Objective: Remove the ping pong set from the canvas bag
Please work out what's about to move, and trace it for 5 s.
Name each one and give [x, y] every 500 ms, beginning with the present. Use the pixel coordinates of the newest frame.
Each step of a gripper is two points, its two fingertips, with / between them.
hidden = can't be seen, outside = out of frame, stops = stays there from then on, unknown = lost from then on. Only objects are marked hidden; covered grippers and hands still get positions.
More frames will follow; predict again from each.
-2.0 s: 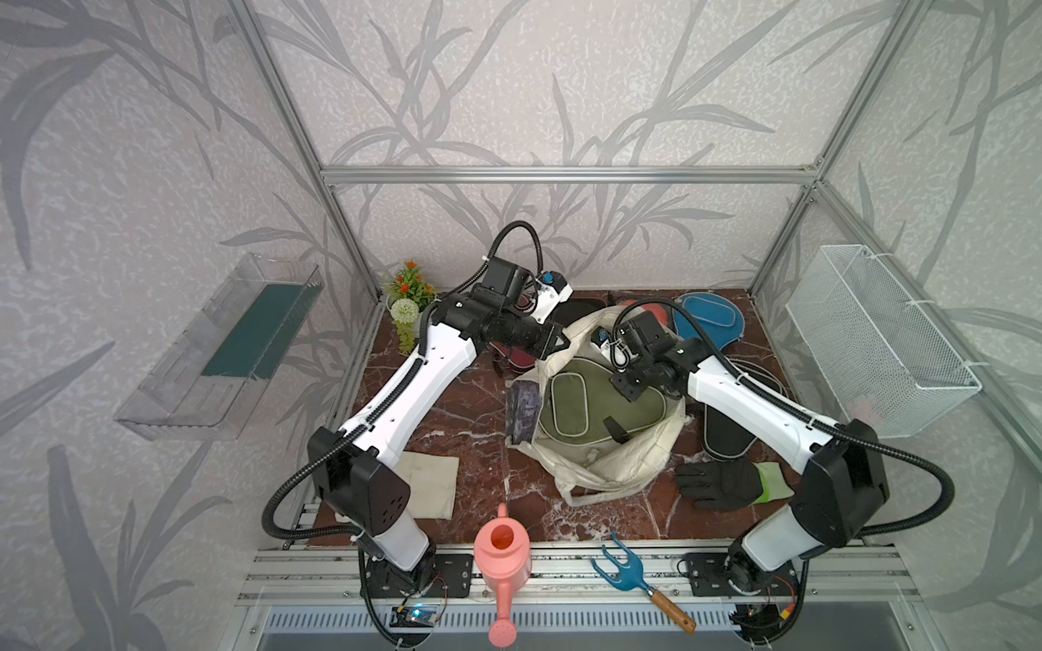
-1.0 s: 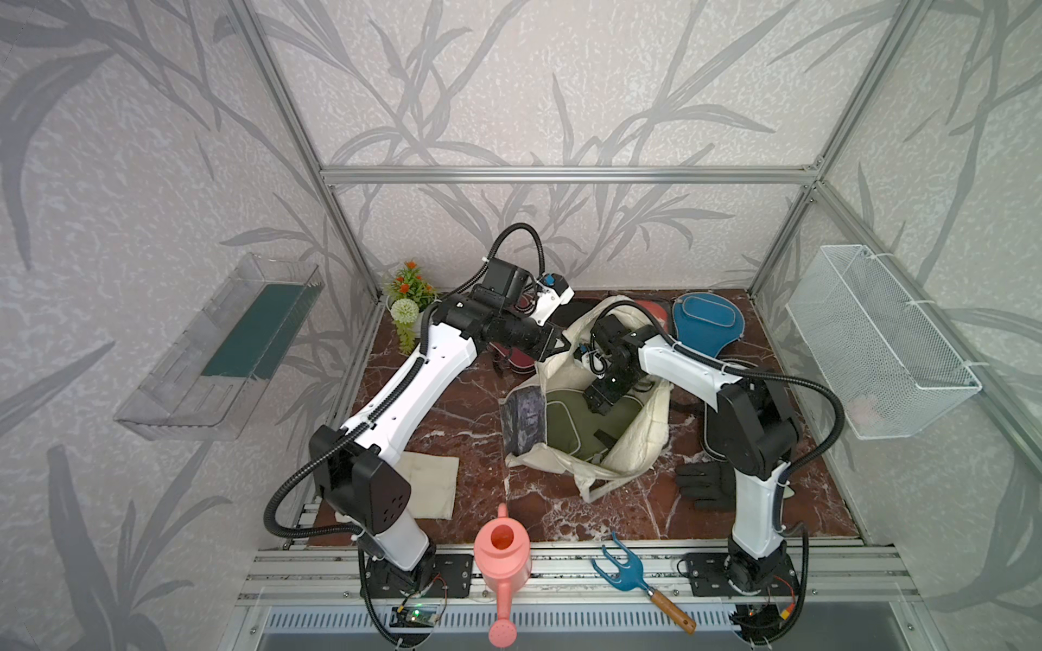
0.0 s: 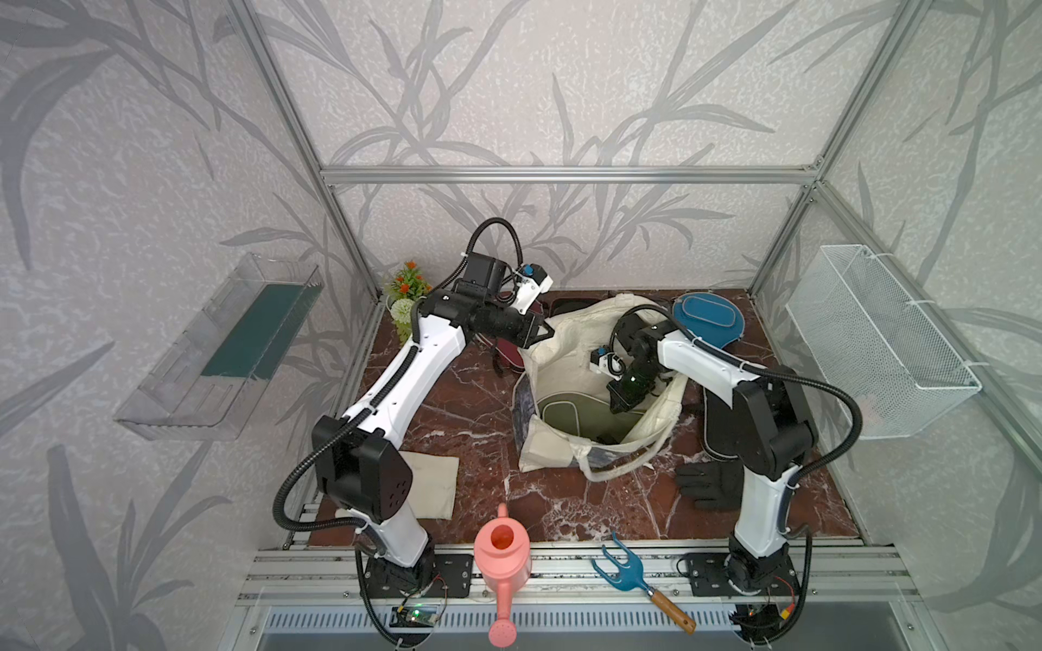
olive green ping pong paddle case: [591, 423] [594, 399] [606, 361] [609, 323] [604, 299] [589, 298] [583, 302] [592, 313] [603, 299] [572, 297] [551, 300]
left gripper: [555, 330]/[552, 337] [545, 327]/[542, 334] [549, 319]/[545, 328] [552, 310]/[542, 326] [557, 311]/[547, 324] [557, 306]/[549, 318] [554, 306]/[547, 316] [561, 311]/[556, 320] [550, 329]/[542, 343] [561, 334]/[550, 350] [550, 317]/[540, 336]
right gripper: [612, 409]/[622, 413] [619, 381]/[624, 387] [635, 346]/[639, 353] [652, 314]/[654, 321] [653, 297]/[654, 304] [639, 301]/[642, 307] [640, 303]/[641, 315] [618, 312]/[621, 320] [625, 297]/[627, 304] [595, 297]/[597, 304] [578, 308]/[581, 314]

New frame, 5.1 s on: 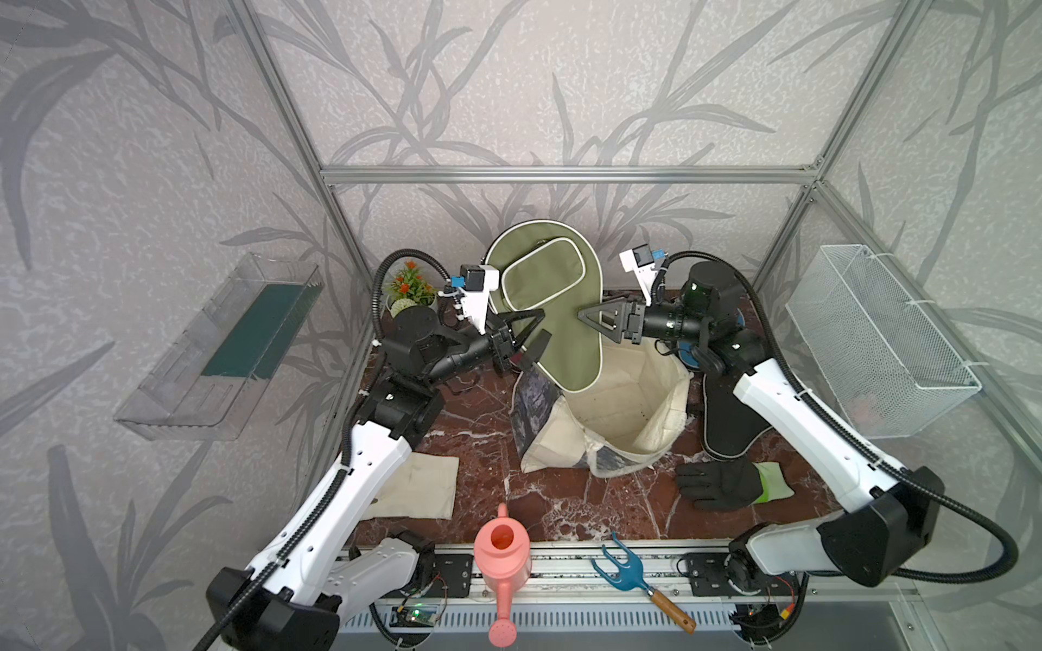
olive green ping pong paddle case: [547, 301] [465, 330] [449, 374] [458, 382] stops
left gripper: [544, 311]/[534, 330] [477, 351]/[472, 368] [461, 391]/[458, 404] [463, 391]/[460, 403] [469, 382]/[468, 394] [470, 382]/[469, 397] [465, 384]/[466, 402] [448, 366]/[456, 387] [418, 374]/[432, 387] [395, 380]/[417, 387] [401, 377]/[433, 382]
right gripper: [576, 311]/[580, 317] [628, 343]/[636, 354] [659, 355]/[668, 368] [670, 362]/[678, 373] [680, 363]/[687, 374] [675, 360]/[684, 374] [677, 348]/[687, 367] [713, 327]/[720, 344] [706, 352]/[720, 357] [699, 372]/[719, 369] [694, 376]/[716, 373]

